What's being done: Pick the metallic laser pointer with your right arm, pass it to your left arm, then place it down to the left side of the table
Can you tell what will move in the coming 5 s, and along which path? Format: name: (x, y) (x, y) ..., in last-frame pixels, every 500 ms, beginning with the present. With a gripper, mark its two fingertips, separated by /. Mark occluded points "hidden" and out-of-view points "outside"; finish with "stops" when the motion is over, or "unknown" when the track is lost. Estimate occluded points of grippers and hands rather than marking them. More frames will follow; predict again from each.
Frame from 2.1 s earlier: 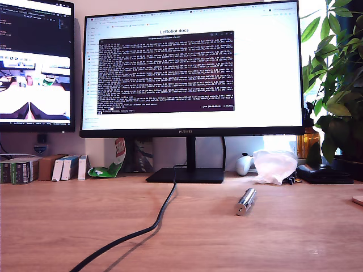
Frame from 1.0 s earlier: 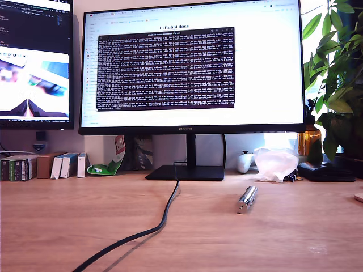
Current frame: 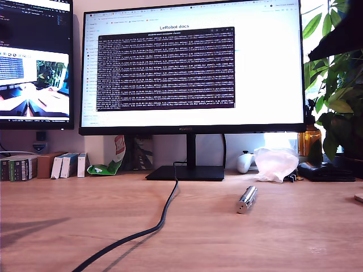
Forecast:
metallic laser pointer: (247, 199) (247, 199) (247, 199) (247, 199) (247, 199) (249, 199) (252, 199) (255, 199) stops
right gripper: (308, 56)/(310, 60) (263, 117)/(267, 120) (266, 177)/(271, 178) (247, 189)/(265, 201) (237, 202)/(254, 215) (239, 204)/(255, 214) (242, 204)/(260, 214) (246, 205)/(267, 215) (249, 206)/(271, 215) (235, 183)/(252, 192) (224, 138)/(228, 144)

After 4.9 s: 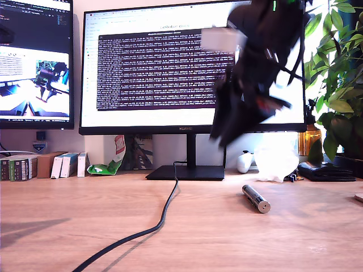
metallic laser pointer: (256, 199) (256, 199) (256, 199) (256, 199) (258, 199) (260, 199) (260, 199) (260, 200) (204, 140) (137, 32) (100, 4)
left gripper: (14, 34)/(14, 38) (14, 34)/(14, 38) (14, 34)/(14, 38) (14, 34)/(14, 38) (14, 34)/(14, 38) (14, 34)/(14, 38) (14, 34)/(14, 38) (14, 34)/(14, 38) (13, 21)/(16, 27) (31, 6)/(43, 20) (67, 0)/(72, 12)
right gripper: (212, 139)/(222, 147) (271, 133)/(252, 135) (263, 176)/(237, 170) (268, 191)/(242, 185) (273, 199)/(250, 195) (277, 198)/(254, 195) (270, 198)/(252, 196) (263, 197)/(250, 198) (204, 137)/(195, 134) (140, 28)/(131, 22) (103, 1)/(95, 1)

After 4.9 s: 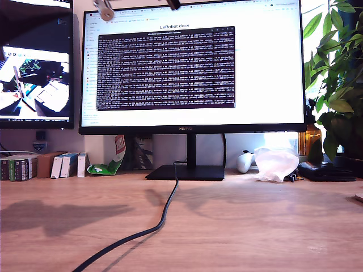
metallic laser pointer: (102, 5) (91, 1) hidden hidden hidden (45, 7) (41, 23) (40, 31) (36, 72) (32, 114) (28, 153)
left gripper: (64, 0)/(69, 14) (82, 0)/(83, 5) (88, 0)/(88, 1) (88, 0)/(88, 0) (78, 3)/(78, 8) (66, 7)/(65, 18) (62, 38)/(61, 44) (62, 50)/(60, 57) (51, 92)/(47, 98) (41, 134)/(34, 140) (32, 172)/(22, 176)
right gripper: (104, 2)/(96, 2) (99, 0)/(89, 0) outside outside outside (205, 58)/(202, 57) (279, 71)/(277, 71) (313, 62)/(310, 61) outside outside outside

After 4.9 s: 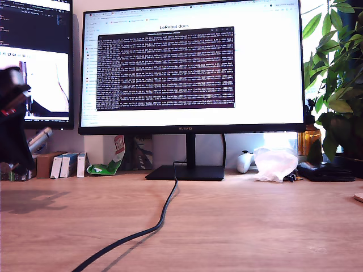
metallic laser pointer: (28, 148) (27, 175) (27, 203) (29, 204) stops
left gripper: (33, 168)/(24, 173) (27, 187)/(15, 188) (23, 205)/(5, 203) (30, 170)/(11, 168) (54, 132)/(45, 132) (45, 95)/(42, 96) (33, 56)/(31, 58) (25, 29)/(24, 31) (27, 47)/(24, 49) (15, 46)/(12, 48) outside

